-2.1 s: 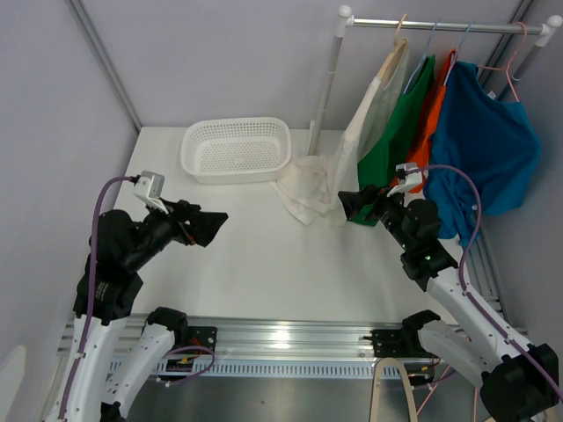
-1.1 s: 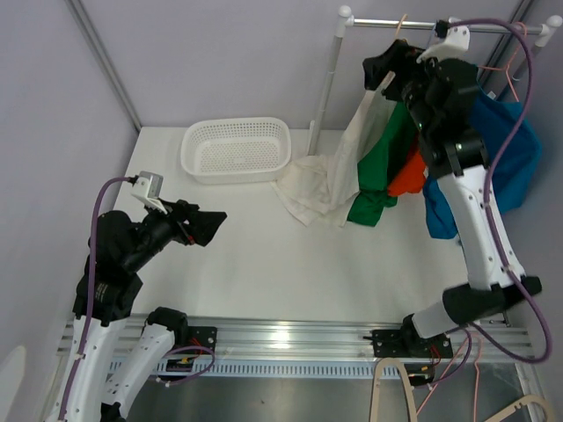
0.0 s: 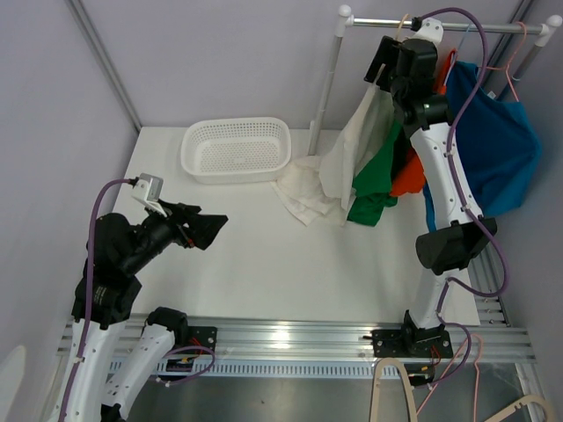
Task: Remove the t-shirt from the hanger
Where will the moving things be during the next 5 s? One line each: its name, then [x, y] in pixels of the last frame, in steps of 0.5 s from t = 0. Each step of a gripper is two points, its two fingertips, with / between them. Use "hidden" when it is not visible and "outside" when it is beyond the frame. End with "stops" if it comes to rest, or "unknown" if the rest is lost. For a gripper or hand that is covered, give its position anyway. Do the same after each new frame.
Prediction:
white t-shirt: [340, 156] [340, 156] [340, 153] [340, 153] [343, 151] [348, 148] [345, 145] [354, 137] [351, 145] [348, 153] [347, 157]
beige hanger: [387, 69] [389, 69] [389, 65] [389, 66] [396, 69] [402, 72] [390, 71] [397, 67] [386, 84] [374, 100] [373, 103]
robot's left gripper: [201, 207]/[226, 215] [202, 207]/[227, 216] [202, 207]/[227, 216] [202, 207]/[227, 216] [202, 207]/[227, 216] [203, 207]/[227, 216] [205, 207]/[229, 215] [210, 206]/[233, 216] [255, 212]/[277, 235] [321, 207]/[342, 243] [362, 204]/[364, 207]
robot's right gripper: [373, 66]/[401, 75] [385, 59]/[405, 65] [390, 53]/[412, 61] [387, 55]/[406, 62] [393, 61]/[406, 66] [399, 63]/[401, 64] [383, 60]/[386, 60] [393, 59]/[396, 59] [378, 84]/[381, 85] [367, 95]/[369, 96] [366, 97]/[369, 98]

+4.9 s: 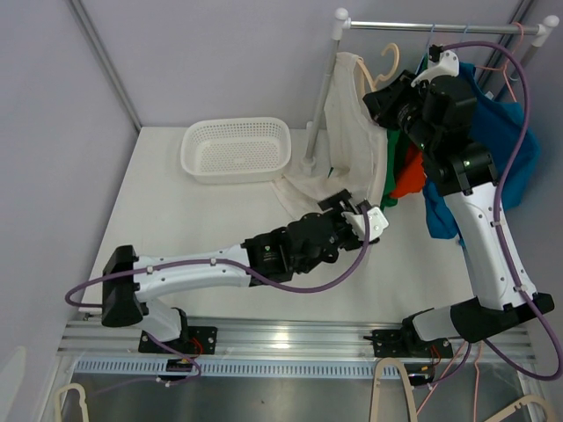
white t-shirt: [347, 155] [347, 170] [342, 189] [334, 207] [300, 191] [272, 167] [243, 147] [236, 196] [245, 223] [259, 167] [246, 75]
beige hanger: [373, 102] [373, 106] [382, 138] [395, 181] [387, 176] [380, 159] [372, 136] [366, 118] [368, 102] [370, 80] [370, 73]
green t-shirt: [384, 156] [384, 156] [384, 156] [384, 156] [380, 159] [376, 163] stops
robot's left gripper: [352, 194]/[368, 218] [368, 231]/[368, 231] [367, 306]/[367, 306] [336, 237]/[336, 237] [277, 95]/[277, 95] [255, 67]/[255, 67] [200, 6]/[200, 6] [223, 91]/[223, 91] [193, 86]/[193, 86] outside outside
robot's right gripper: [366, 97]/[368, 98] [368, 96]/[371, 97] [372, 108]/[374, 109] [377, 148]/[380, 149] [397, 170]/[400, 171] [374, 139]/[376, 139] [371, 109]/[374, 109] [365, 95]/[367, 96] [368, 79]/[371, 80] [367, 61]/[369, 61] [370, 52]/[372, 53]

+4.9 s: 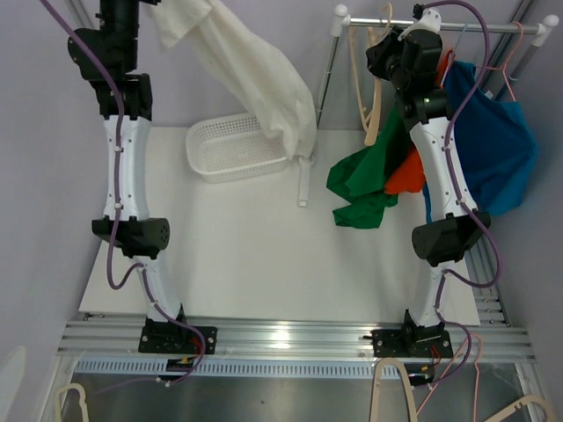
white t-shirt: [250, 69] [225, 121] [234, 136] [240, 148] [238, 150] [240, 171] [246, 199] [244, 209] stops
beige hanger: [370, 73] [370, 69] [370, 77] [368, 83] [363, 82] [354, 80] [361, 77] [360, 77] [360, 80] [363, 83] [365, 88]
white perforated basket: [241, 147] [241, 147] [241, 147] [241, 147] [243, 149] [248, 166] [251, 188] [248, 201] stops
robot's left gripper: outside [218, 35]/[218, 35] [241, 100]/[241, 100] [236, 142]/[236, 142] [239, 172]/[239, 172] [252, 194]/[252, 194] [256, 217]/[256, 217] [243, 208]/[271, 204] [233, 184]/[264, 182] [230, 176]/[261, 176] [231, 177]/[262, 177]
robot's right gripper: [371, 52]/[373, 53] [370, 49]/[372, 50] [363, 54]/[365, 55] [350, 54]/[372, 62] [369, 62]/[395, 70] [399, 49]/[427, 60] [396, 76]/[421, 85] [415, 79]/[418, 80] [414, 76]/[414, 76] [412, 77]/[412, 77] [406, 79]/[417, 82]

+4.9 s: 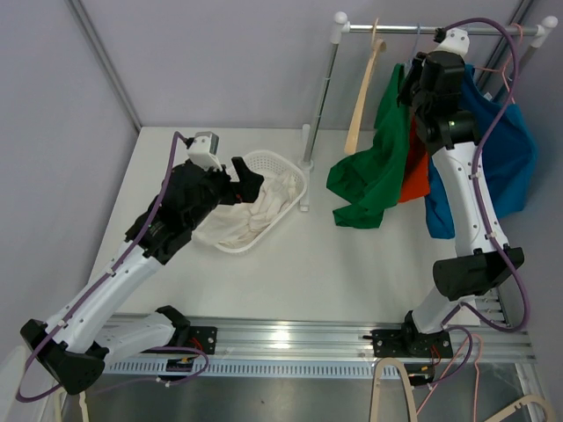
green t-shirt: [375, 161] [371, 165] [369, 166] [369, 165] [369, 154] [375, 143] [376, 178] [376, 190] [378, 197] [384, 224] [380, 245]
light blue wire hanger: [408, 84] [405, 83] [405, 83] [405, 81] [405, 75] [420, 69] [421, 114] [419, 130] [416, 135] [412, 145] [424, 172]
robot's left gripper: [231, 177]/[262, 177] [231, 178]/[262, 179] [237, 179]/[267, 181] [239, 180]/[269, 182] [240, 181]/[270, 184] [242, 181]/[272, 187] [311, 207]/[333, 238] [366, 228]/[380, 266] [411, 244]/[411, 244] [423, 319]/[423, 319] [410, 321]/[410, 321]
robot's right gripper: [407, 82]/[414, 84] [404, 65]/[418, 69] [407, 59]/[411, 59] [410, 57]/[410, 57] [404, 50]/[404, 50] [420, 45]/[420, 45] [420, 95]/[420, 95] [413, 105]/[413, 105] [411, 109]/[411, 109] [405, 114]/[405, 114] [418, 128]/[418, 128]

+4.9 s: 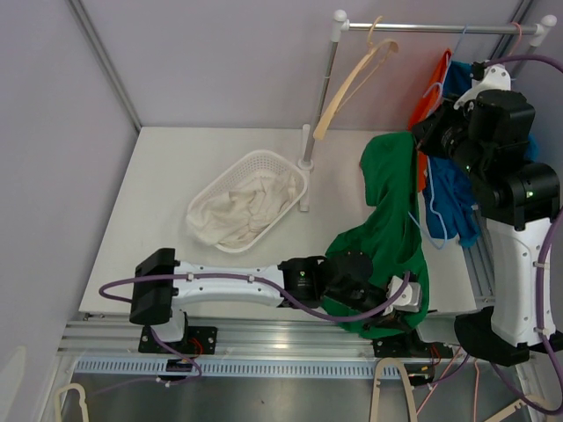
green t-shirt: [384, 243] [358, 259] [313, 205] [269, 144] [246, 117] [253, 152] [259, 179] [264, 189] stops
light blue wire hanger: [424, 171] [424, 185] [413, 143] [407, 108] [403, 86] [397, 78] [393, 74] [400, 82] [399, 87] [392, 86] [392, 79]
robot's left gripper: [411, 330]/[411, 330] [363, 237]/[363, 237] [330, 184]/[330, 184] [258, 28]/[258, 28] outside [251, 80]/[251, 80] [206, 106]/[206, 106] [252, 185]/[252, 185] [247, 201]/[260, 196] [234, 203]/[260, 193] [237, 186]/[265, 179]
robot's right gripper: [416, 127]/[416, 127] [425, 149]/[425, 149] [421, 115]/[421, 115] [416, 56]/[416, 56] [418, 48]/[418, 48] [410, 35]/[410, 35] [399, 41]/[399, 41] [388, 54]/[399, 57] [431, 33]/[451, 43] [451, 55]/[468, 64] [440, 68]/[450, 73]

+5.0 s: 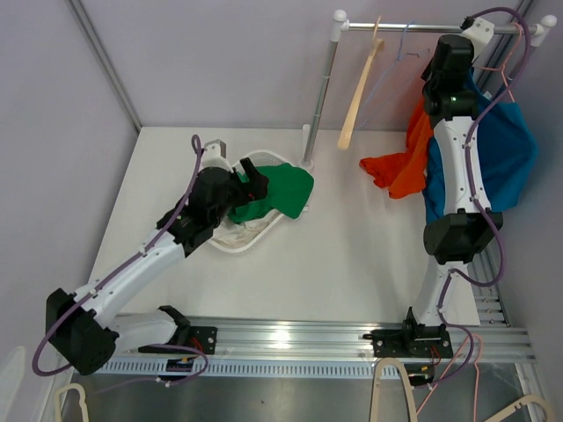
orange t-shirt: [410, 145] [409, 145] [405, 146] [404, 150] [394, 175] [387, 187] [386, 195] [387, 225] [384, 231] [390, 244] [391, 261]
pale blue wire hanger: hidden hidden hidden [444, 90] [433, 118] [420, 134] [412, 138] [411, 145] [410, 153] [409, 159] [407, 165]
robot's left gripper: [237, 186]/[266, 178] [235, 186]/[265, 181] [236, 182]/[266, 180] [255, 186]/[285, 193] [338, 215]/[355, 248] [377, 222]/[396, 253] [412, 237]/[412, 237] [418, 299]/[418, 299] [396, 300]/[396, 300] [442, 278]/[442, 278] [439, 333]/[439, 333]
robot's right gripper: [439, 68]/[450, 73] [446, 73]/[446, 73] [435, 61]/[435, 61] [441, 77]/[441, 77] [421, 120]/[421, 120] [410, 128]/[410, 128] [409, 128]/[409, 128] [405, 133]/[405, 133] [412, 140]/[412, 140] [409, 146]/[409, 146] [402, 151]/[402, 151]

